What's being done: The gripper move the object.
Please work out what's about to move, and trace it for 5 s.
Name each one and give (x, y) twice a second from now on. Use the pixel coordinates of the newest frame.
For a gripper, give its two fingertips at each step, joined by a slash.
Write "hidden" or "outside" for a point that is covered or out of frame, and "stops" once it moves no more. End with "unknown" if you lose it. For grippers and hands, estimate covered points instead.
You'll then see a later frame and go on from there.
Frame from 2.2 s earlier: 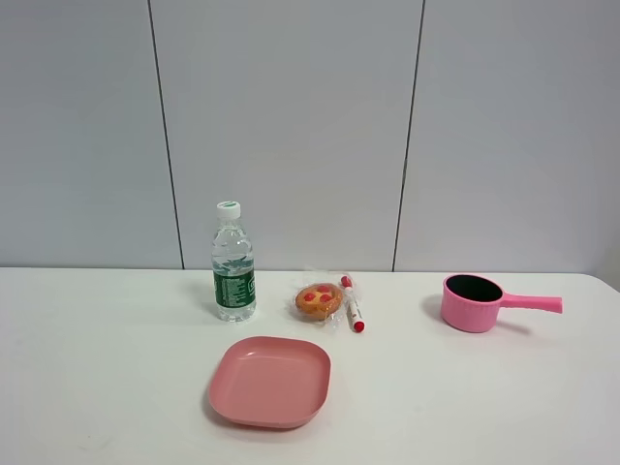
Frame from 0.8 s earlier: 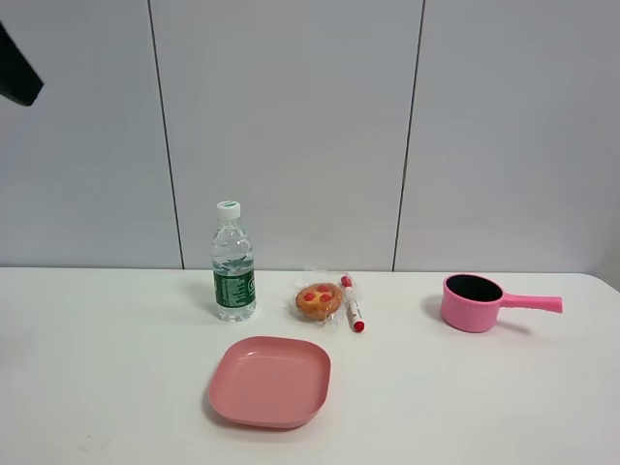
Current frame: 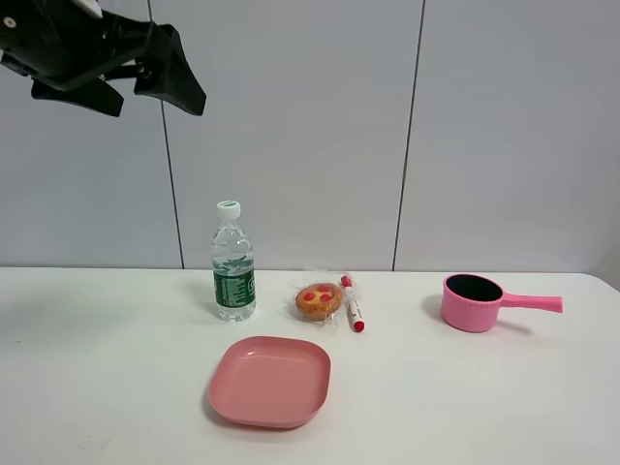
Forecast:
clear water bottle with green label: (233, 265) (233, 265) (233, 265) (233, 265) (233, 265) (234, 265) (236, 267) (238, 269) (247, 217) (328, 190) (407, 232)
black robot gripper: (201, 109)/(118, 112) (196, 172)/(168, 185) (220, 234)/(196, 256) (244, 250)/(219, 277) (261, 249)/(238, 276) (275, 262)/(255, 285) (270, 263)/(260, 281) (266, 265)/(265, 277) (269, 209)/(277, 219) (354, 189)/(361, 205) (438, 241)/(442, 265)

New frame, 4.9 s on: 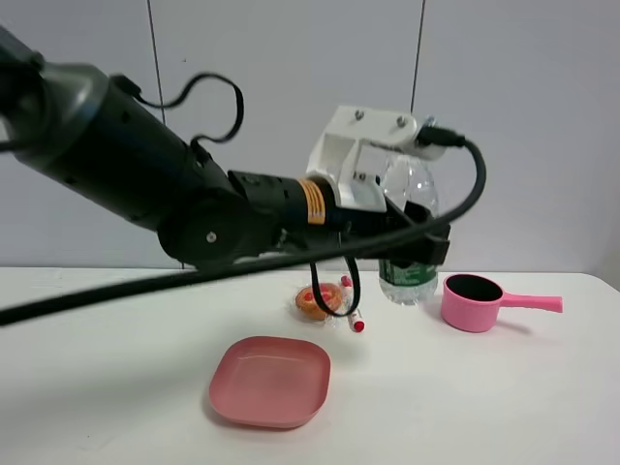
clear water bottle with green label: (408, 222) (405, 264) (402, 307) (393, 323) stops
black robot gripper: (439, 231)/(444, 254) (437, 275)/(437, 301) (435, 320)/(431, 348) (432, 335)/(422, 363) (457, 305)/(430, 335) (454, 222)/(424, 246) (328, 141)/(281, 146) (145, 139)/(53, 130) outside outside outside

